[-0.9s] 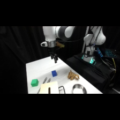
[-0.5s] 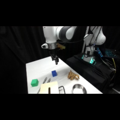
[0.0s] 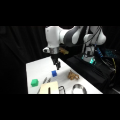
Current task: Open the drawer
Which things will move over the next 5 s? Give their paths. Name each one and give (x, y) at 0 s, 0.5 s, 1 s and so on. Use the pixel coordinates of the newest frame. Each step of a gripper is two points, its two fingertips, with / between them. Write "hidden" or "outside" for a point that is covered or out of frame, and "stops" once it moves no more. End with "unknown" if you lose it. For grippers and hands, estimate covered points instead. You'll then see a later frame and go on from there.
wooden box: (49, 90) (49, 90) (49, 90) (49, 90) (49, 90) (49, 90) (50, 89) (50, 89) (52, 89) (54, 88) (58, 87)
red-fronted drawer with black handle: (54, 90) (54, 90) (54, 90) (54, 90) (54, 90) (54, 90) (55, 90) (57, 90) (58, 89) (61, 88) (66, 86)
small steel pan: (79, 90) (79, 90) (79, 90) (79, 90) (79, 90) (79, 90) (79, 90) (79, 90) (79, 90) (80, 90) (83, 90)
gripper: (54, 64)/(58, 69) (54, 69)/(57, 75) (56, 72)/(60, 79) (57, 76)/(60, 83) (57, 78)/(61, 86) (58, 81)/(62, 88) (59, 84)/(64, 91) (60, 83)/(64, 90) (60, 81)/(65, 88) (62, 80)/(66, 86) (66, 76)/(71, 82)

